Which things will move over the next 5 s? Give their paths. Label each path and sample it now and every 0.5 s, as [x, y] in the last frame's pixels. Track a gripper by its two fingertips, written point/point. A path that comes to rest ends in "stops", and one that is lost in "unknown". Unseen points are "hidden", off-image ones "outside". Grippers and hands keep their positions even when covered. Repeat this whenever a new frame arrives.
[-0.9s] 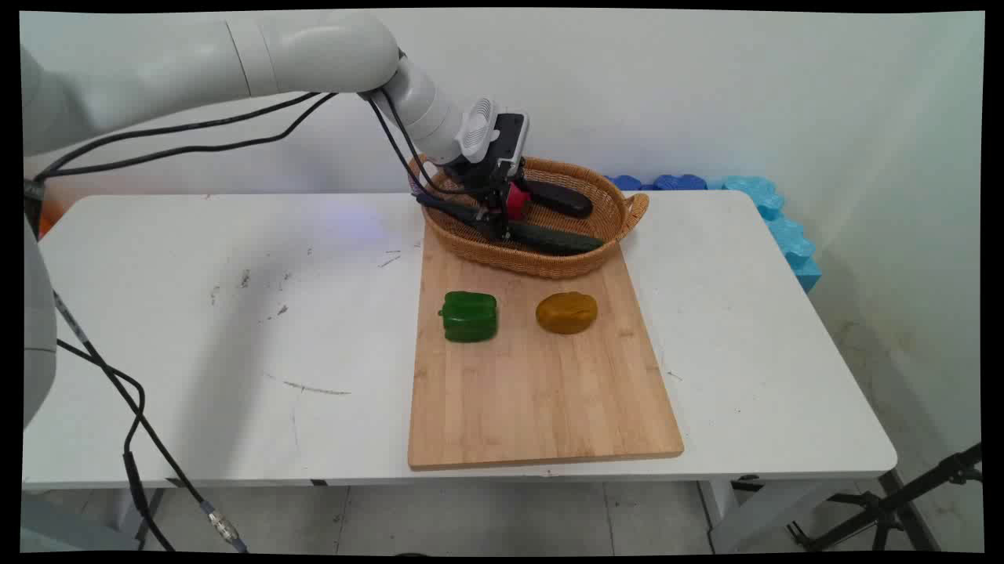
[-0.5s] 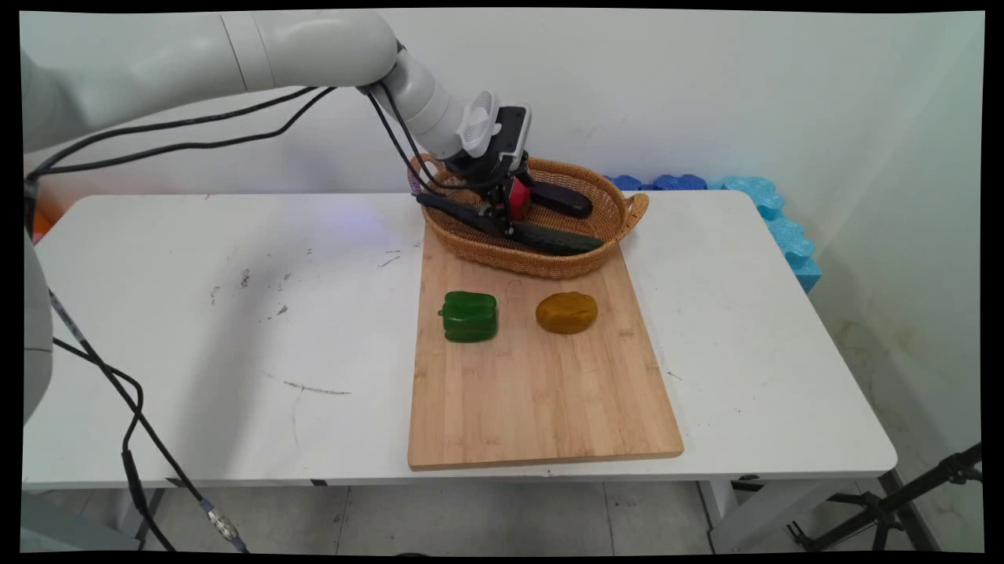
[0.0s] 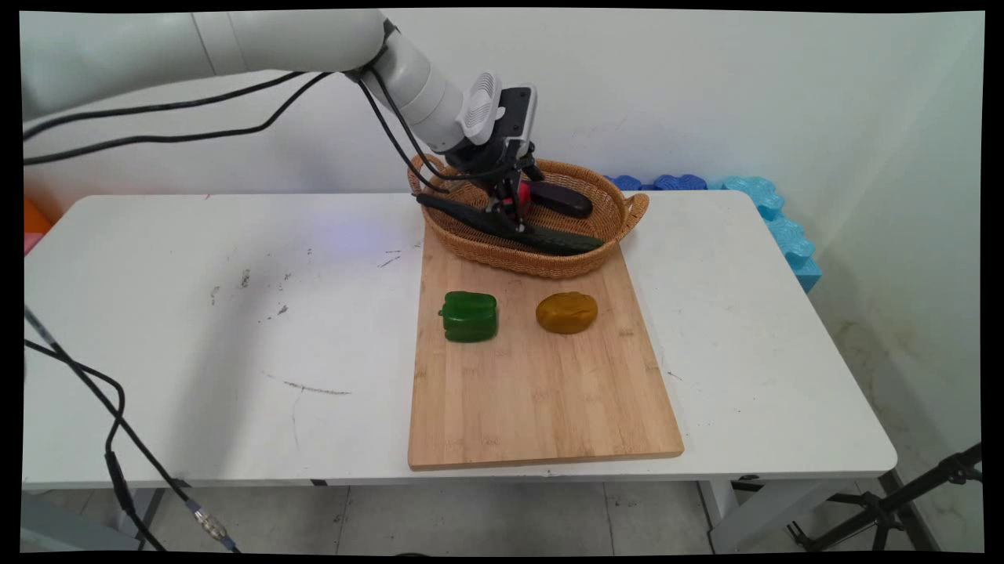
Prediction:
yellow-brown potato: [566, 312] [566, 312] [566, 312] [566, 312] [566, 312] [567, 313] [570, 307] [577, 290] [581, 262] [580, 219] [571, 193]
black robot gripper: [521, 230]/[525, 208] [538, 253]/[540, 227] [546, 291]/[548, 260] [544, 324]/[546, 291] [560, 336]/[560, 305] [569, 338]/[570, 308] [576, 328]/[577, 299] [584, 311]/[583, 281] [587, 282]/[586, 253] [583, 238]/[583, 210] [575, 210]/[576, 184]

